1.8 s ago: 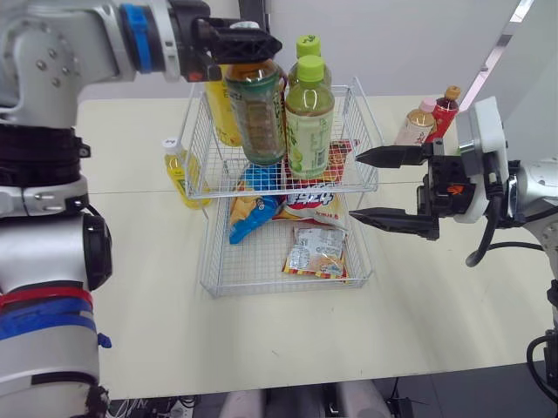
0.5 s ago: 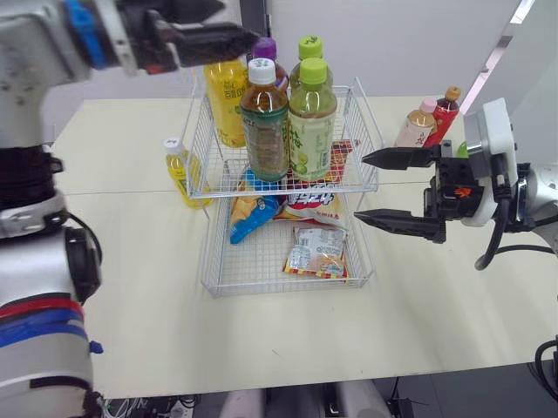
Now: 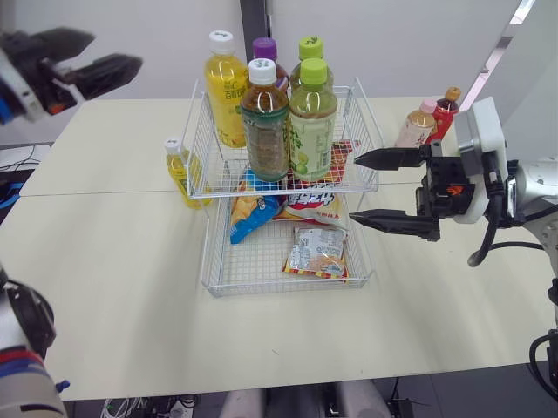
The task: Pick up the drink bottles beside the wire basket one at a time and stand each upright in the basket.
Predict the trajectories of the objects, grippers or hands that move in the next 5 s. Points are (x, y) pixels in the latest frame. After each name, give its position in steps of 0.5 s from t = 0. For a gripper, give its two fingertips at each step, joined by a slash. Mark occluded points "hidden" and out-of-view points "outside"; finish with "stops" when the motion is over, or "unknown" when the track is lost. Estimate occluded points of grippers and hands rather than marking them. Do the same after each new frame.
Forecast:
yellow drink bottle with white cap: (188, 174) (188, 174) (188, 174) (188, 174) (188, 174) (188, 174) (188, 174) (169, 163) (145, 148) (122, 134) (111, 98)
left gripper: (142, 61)/(94, 37) (128, 155)/(83, 138) (149, 165)/(106, 146) (151, 159)/(108, 140) (154, 154)/(110, 134) (170, 149)/(131, 134) (190, 145)/(157, 135) (173, 129)/(144, 119) (148, 110)/(121, 99) (123, 90)/(99, 80) outside
right gripper: (349, 214)/(354, 160) (346, 207)/(354, 155) (347, 212)/(360, 161) (339, 211)/(356, 159) (331, 209)/(351, 157) (328, 210)/(349, 157) (326, 211)/(347, 158) (329, 206)/(350, 153) (333, 201)/(354, 147) (337, 195)/(358, 141) (345, 185)/(362, 127)

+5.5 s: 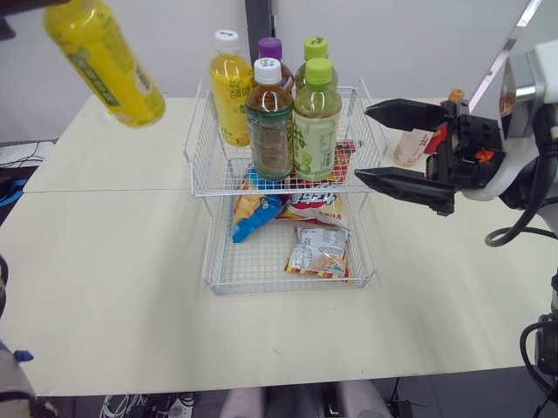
yellow drink bottle with white cap: (103, 57) (171, 43) (199, 62) (206, 97) (211, 116) stops
left gripper: outside outside outside (219, 48)/(200, 27) (224, 74)/(206, 52) (225, 79)/(207, 58) (224, 79)/(206, 57) (214, 77)/(194, 50) (155, 76)/(131, 47) (96, 120)/(56, 100) (97, 194)/(48, 180)
right gripper: (354, 172)/(364, 111) (356, 162)/(368, 101) (355, 153)/(372, 93) (355, 155)/(373, 95) (357, 167)/(375, 108) (357, 182)/(376, 124) (356, 194)/(373, 137) (357, 195)/(374, 135) (363, 187)/(380, 130) (399, 179)/(423, 128) (431, 190)/(459, 148)

